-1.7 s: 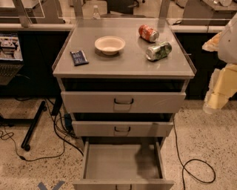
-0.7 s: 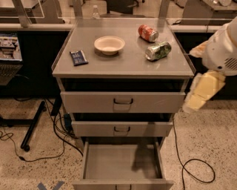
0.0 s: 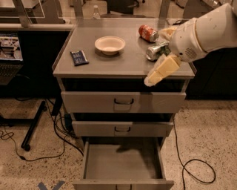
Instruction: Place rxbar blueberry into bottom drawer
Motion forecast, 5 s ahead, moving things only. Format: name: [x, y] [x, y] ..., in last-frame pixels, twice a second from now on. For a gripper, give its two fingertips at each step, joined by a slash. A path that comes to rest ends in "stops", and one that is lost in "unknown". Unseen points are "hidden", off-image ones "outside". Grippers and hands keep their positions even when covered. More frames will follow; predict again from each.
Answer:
dark blue rxbar blueberry packet: [79, 58] [79, 58] [79, 58] [79, 58] [79, 58] [79, 58] [79, 58] [78, 59] [77, 64] stops
robot gripper with yellow fingers: [147, 83]/[159, 33] [137, 78]/[150, 28] [123, 75]/[136, 27] [102, 73]/[114, 30] [92, 73]/[103, 32] [88, 76]/[101, 37] [81, 77]/[94, 42] [73, 78]/[85, 45] [69, 78]/[79, 46] [69, 77]/[79, 45] [68, 79]/[77, 47]

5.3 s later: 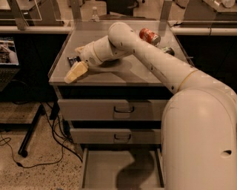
dark blue rxbar blueberry packet: [77, 64] [77, 64] [77, 65] [76, 67] [77, 68] [77, 69] [78, 69] [79, 65] [79, 63] [83, 71] [86, 78]
robot gripper with yellow fingers: [67, 81]/[76, 50] [66, 82]/[74, 51] [65, 80]/[72, 54] [64, 76]/[69, 58] [64, 73]/[67, 61] [65, 71]/[66, 62] [66, 68]/[66, 64] [68, 61]/[68, 57] [71, 59]/[70, 54] [76, 68]/[75, 63] [80, 76]/[79, 72]

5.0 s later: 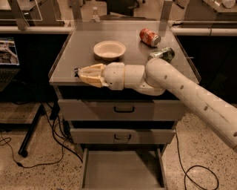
dark blue rxbar blueberry packet: [86, 78] [91, 90] [95, 103] [94, 106] [93, 112] [99, 121] [105, 131] [110, 137] [114, 143] [115, 147] [116, 151]
robot gripper with yellow fingers: [80, 76]/[79, 72] [84, 86]/[84, 81] [89, 95]/[88, 89] [89, 97]/[88, 92] [88, 103]/[87, 98] [94, 114]/[94, 109] [101, 124]/[101, 120] [106, 130]/[106, 126] [110, 137]/[110, 133] [111, 141]/[111, 137] [112, 144]/[113, 141]

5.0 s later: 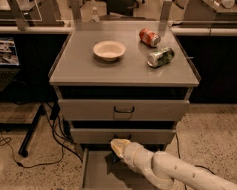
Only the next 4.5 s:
dark blue rxbar blueberry packet: [116, 151] [120, 155] [121, 161] [124, 163] [126, 166] [127, 169] [127, 173] [126, 174] stops
robot gripper with yellow fingers: [112, 144]/[113, 141] [116, 150]/[117, 146] [118, 155]/[119, 153] [120, 158]/[122, 155] [123, 160]/[124, 157] [125, 164]/[126, 161] [125, 168]/[127, 165] [125, 169]/[126, 166] [123, 170]/[125, 166] [121, 171]/[124, 166]

